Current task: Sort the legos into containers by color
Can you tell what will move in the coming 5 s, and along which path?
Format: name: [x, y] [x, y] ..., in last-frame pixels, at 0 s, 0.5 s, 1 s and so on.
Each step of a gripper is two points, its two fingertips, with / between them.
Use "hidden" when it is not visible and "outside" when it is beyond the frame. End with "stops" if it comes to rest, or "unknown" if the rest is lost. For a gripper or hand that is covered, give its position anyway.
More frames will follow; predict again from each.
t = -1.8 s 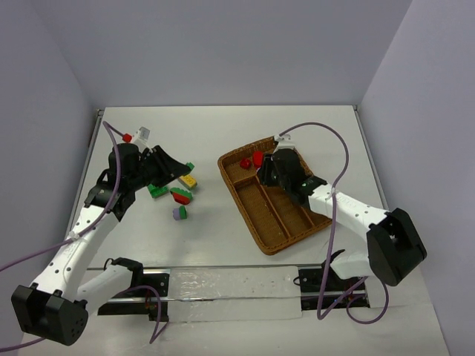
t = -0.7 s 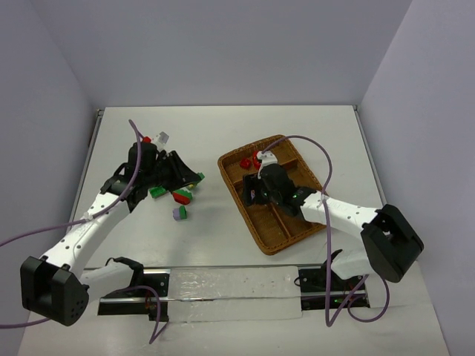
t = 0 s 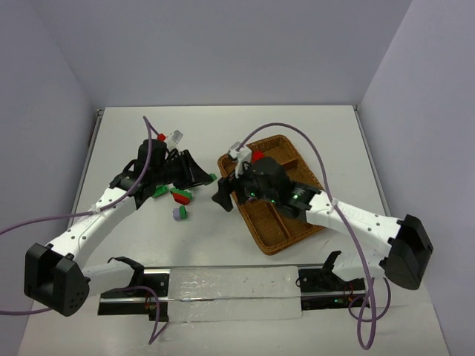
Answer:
small green square brick: [212, 177] [209, 178] [207, 180] [220, 177] [257, 173] [279, 176] [273, 190] stops
purple square brick: [177, 214] [177, 214] [177, 214] [177, 214] [177, 214] [177, 214] [177, 214] [177, 214] [177, 214] [177, 215] [192, 208]
green oblong brick: [183, 212] [183, 212] [183, 212] [183, 212] [183, 212] [183, 212] [183, 212] [183, 212] [183, 213] [183, 213] [192, 204]
robot's left gripper: [206, 180]/[211, 178] [207, 180]/[211, 178] [204, 178]/[210, 175] [194, 176]/[212, 167] [174, 173]/[194, 162] [174, 178]/[193, 166] [171, 181]/[190, 168] [176, 198]/[186, 193] [178, 210]/[190, 206] [177, 213]/[186, 211] [185, 202]/[185, 202]
robot's right gripper: [213, 196]/[230, 181] [206, 186]/[218, 176] [206, 181]/[213, 176] [211, 182]/[219, 177] [268, 170]/[276, 170] [277, 176]/[285, 177] [268, 183]/[286, 184] [269, 174]/[287, 175] stops

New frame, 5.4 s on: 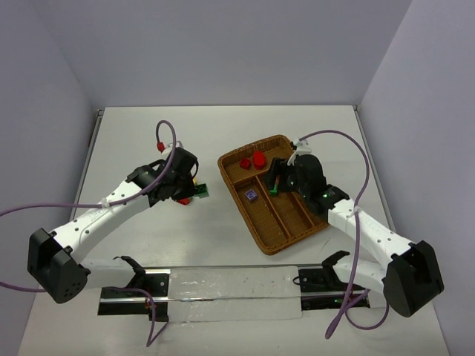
purple square brick: [203, 194] [218, 192] [223, 193] [222, 192] [219, 189] [220, 189] [223, 187] [235, 188] [255, 200] [259, 209] [259, 209]
green oblong brick: [200, 190] [212, 190] [216, 191] [216, 190] [213, 186] [214, 186] [201, 187] [195, 187] [203, 185] [218, 179] [248, 187]
robot's left gripper: [193, 192]/[193, 192] [207, 191]/[207, 191] [209, 191]/[209, 191] [209, 191]/[209, 191] [206, 187]/[206, 187] [207, 185]/[207, 185] [189, 188]/[189, 188] [186, 189]/[186, 189] [196, 186]/[196, 186] [208, 179]/[208, 179] [257, 183]/[257, 183]
robot's right gripper: [263, 177]/[280, 177] [231, 206]/[240, 189] [221, 203]/[227, 184] [219, 200]/[222, 190] [217, 195]/[221, 186] [217, 194]/[222, 185] [219, 193]/[225, 184] [235, 192]/[242, 185] [252, 196]/[260, 191] [252, 196]/[272, 187] [297, 165]/[318, 172]

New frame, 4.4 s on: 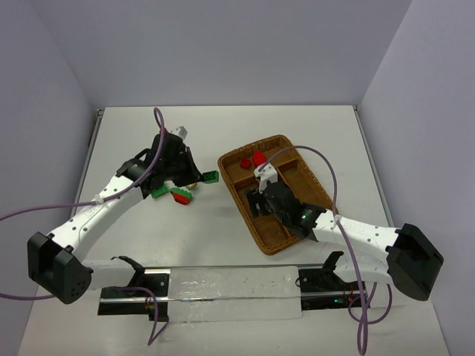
green oblong brick: [210, 177] [240, 185] [270, 193] [282, 196] [282, 196] [282, 196] [282, 196] [282, 196] [282, 196] [282, 196] hidden
red curved brick: [181, 199] [181, 199] [181, 199] [181, 199] [181, 199] [181, 199] [181, 199] [180, 200] [178, 202] [176, 207] [179, 198]
small green square brick: [189, 196] [189, 196] [189, 196] [189, 196] [189, 196] [189, 196] [189, 196] [187, 197] [186, 199] [183, 205] [187, 196]
green rounded brick: [178, 191] hidden hidden hidden [178, 191] [178, 191] [178, 191] [178, 193] [177, 195] [175, 200] [179, 191]
robot's left gripper: [203, 178]/[203, 178] [241, 182]/[241, 182] [273, 188]/[282, 188] [251, 182]/[269, 183] [179, 192]/[196, 186] [161, 198]/[180, 186] [153, 190]/[173, 178] [164, 199]/[179, 187] [171, 200]/[181, 193] [168, 205]/[178, 199] [175, 193]/[183, 187]
robot's right gripper: [249, 201]/[267, 191] [293, 163]/[315, 169] [300, 167]/[321, 174] [296, 169]/[318, 175] [285, 169]/[306, 174] [281, 169]/[301, 172] [279, 170]/[299, 173] [276, 170]/[295, 173] [276, 170]/[295, 172] [247, 173]/[265, 169] [195, 206]/[209, 199]

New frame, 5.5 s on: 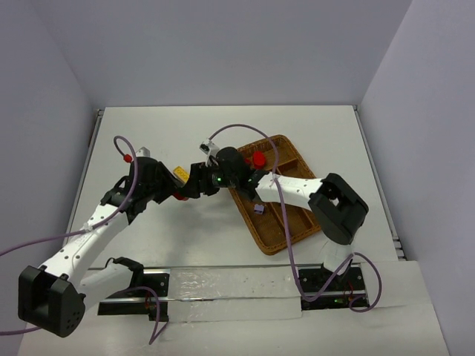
red curved brick: [180, 194] [192, 191] [205, 188] [209, 187] [205, 176] [201, 177] [200, 178] stops
small green square brick: hidden hidden hidden [215, 185] [212, 173] [208, 173] [206, 175] [206, 177] [207, 178] [208, 179] [223, 178]
green rounded brick: hidden hidden hidden [207, 178] [202, 166] [197, 167] [195, 167] [195, 169] stops
robot's left gripper: [173, 190]/[182, 184] [172, 190]/[181, 183] [164, 184]/[183, 170] [173, 182]/[188, 172] [187, 181]/[196, 178] [197, 180]/[201, 181] stops
robot's right gripper: [180, 194]/[192, 190] [179, 194]/[185, 193] [192, 193]/[199, 191] [214, 188]/[222, 185] [211, 175]/[215, 175] [207, 177]/[209, 177] [205, 178]/[207, 177] [204, 182]/[206, 181] [204, 181]/[206, 180] [205, 180]/[207, 179] [210, 181]/[213, 181]

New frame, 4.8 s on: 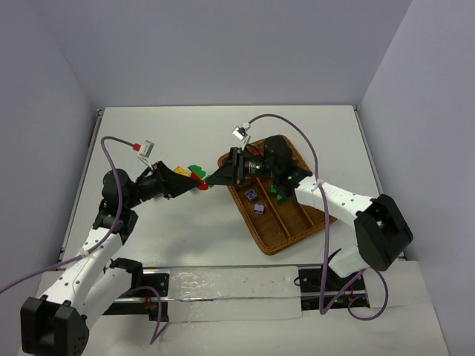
small green square brick: [209, 182] [243, 174] [273, 192] [275, 197] stops
green rounded brick: [197, 171] [196, 171] [195, 170] [196, 168] [196, 169] [197, 171] [196, 172] [196, 172] [197, 173] [199, 174] [228, 183]
robot's right gripper: [207, 180]/[209, 180] [242, 173]/[249, 172] [271, 187]/[288, 188] [265, 168]/[277, 167] [211, 168]/[221, 162] [196, 168]/[199, 165] [196, 169]/[197, 167] [193, 177]/[193, 174] [192, 178]/[193, 175] [193, 177]/[193, 175] [218, 162]/[221, 161]

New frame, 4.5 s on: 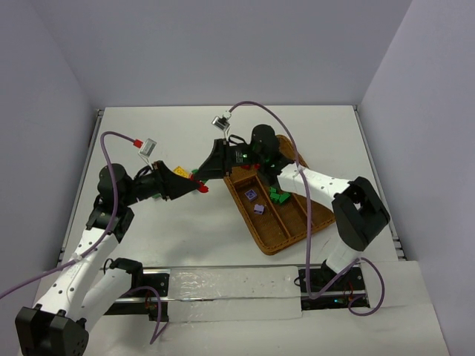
red curved brick: [199, 184] [207, 180] [215, 177] [225, 166] [240, 144] [249, 152] [255, 165] stops
green rounded brick: [199, 174] [230, 184] [261, 195] [285, 204] [282, 207] stops
robot's left gripper: [197, 182]/[199, 183] [196, 182]/[198, 183] [199, 175]/[203, 174] [221, 169]/[226, 167] [236, 146]/[241, 143] [240, 149]/[249, 145] [228, 156]/[247, 148] [167, 177]/[187, 168] [170, 183]/[185, 175] [178, 181]/[191, 173] [182, 178]/[188, 175]
robot's right gripper: [193, 177]/[193, 175] [218, 162]/[221, 161] [271, 183]/[279, 183] [281, 199]/[299, 201] [282, 196]/[301, 199] [284, 194]/[303, 198] [284, 196]/[303, 199] [281, 198]/[300, 201] [277, 200]/[295, 201] stops

